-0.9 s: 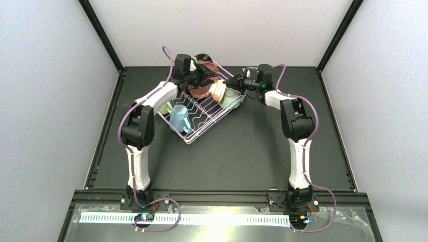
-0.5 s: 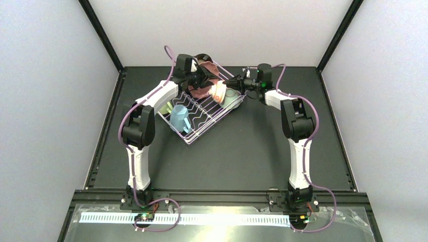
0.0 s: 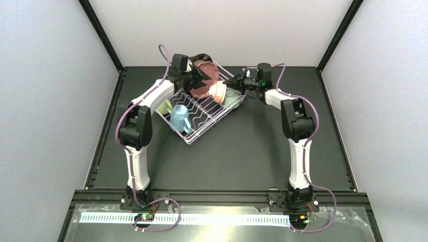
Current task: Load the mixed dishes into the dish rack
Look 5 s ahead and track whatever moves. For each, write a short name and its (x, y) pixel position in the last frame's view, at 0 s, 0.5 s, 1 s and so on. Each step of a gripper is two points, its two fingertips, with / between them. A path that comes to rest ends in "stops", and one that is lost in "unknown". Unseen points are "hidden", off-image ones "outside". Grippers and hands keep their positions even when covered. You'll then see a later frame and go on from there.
white bowl with orange pattern: (217, 92) (220, 86) (221, 84) (221, 85) (222, 89) stops
left gripper: (212, 79)/(206, 85) (215, 80)/(210, 86) (217, 80)/(212, 87) (218, 77)/(214, 83) (219, 72)/(214, 79) (218, 70)/(214, 77) (218, 70)/(214, 76) (217, 71)/(214, 77) (213, 79)/(207, 84) (198, 88)/(193, 93) (183, 97)/(179, 102)
right gripper: (223, 82)/(225, 86) (225, 77)/(228, 81) (226, 75)/(230, 79) (227, 78)/(231, 81) (231, 78)/(235, 81) (234, 78)/(237, 81) (239, 76)/(242, 78) (245, 82)/(248, 84) (243, 81)/(247, 83) (239, 79)/(242, 81) (234, 77)/(238, 79)

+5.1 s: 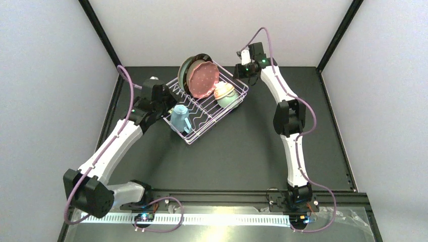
white bowl with orange pattern: (224, 90) (224, 90) (220, 91) (223, 94) (232, 104) (243, 109) (248, 111) (249, 112) stops
white wire dish rack: (200, 102) (200, 102) (195, 100) (196, 100) (206, 104) (217, 106) (223, 106) stops
pale green bowl: (229, 98) (229, 98) (224, 99) (225, 103) (234, 113) (243, 119) (248, 121) (249, 122) stops
blue mug: (181, 118) (181, 118) (173, 115) (171, 113) (176, 113) (185, 113) (190, 112) stops
yellow-green mug: (165, 102) (165, 102) (159, 96) (161, 92) (171, 90) (184, 89) (190, 88) (192, 88) stops
pink dotted plate: (204, 80) (204, 80) (202, 79) (206, 81) (219, 87) (232, 91) (238, 92) (240, 94) stops
dark-rimmed beige plate: (197, 74) (197, 74) (196, 73) (201, 74) (216, 79) (230, 82) (236, 83) (238, 84) stops
left gripper: (180, 99)/(176, 104) (175, 106)/(172, 111) (173, 107)/(169, 112) (171, 110)/(167, 114) (169, 111)/(166, 116) (169, 113)/(167, 118) (169, 113)/(167, 118) (170, 113)/(167, 118) (171, 113)/(168, 118) (167, 100)/(163, 105) (163, 87)/(158, 91)
right gripper: (233, 77)/(237, 79) (231, 82)/(234, 84) (229, 83)/(233, 85) (233, 88)/(236, 91) (243, 100)/(246, 103) (254, 107)/(256, 110) (258, 109)/(260, 112) (260, 111)/(262, 114) (261, 113)/(263, 116) (266, 99)/(269, 102) (271, 86)/(274, 88)

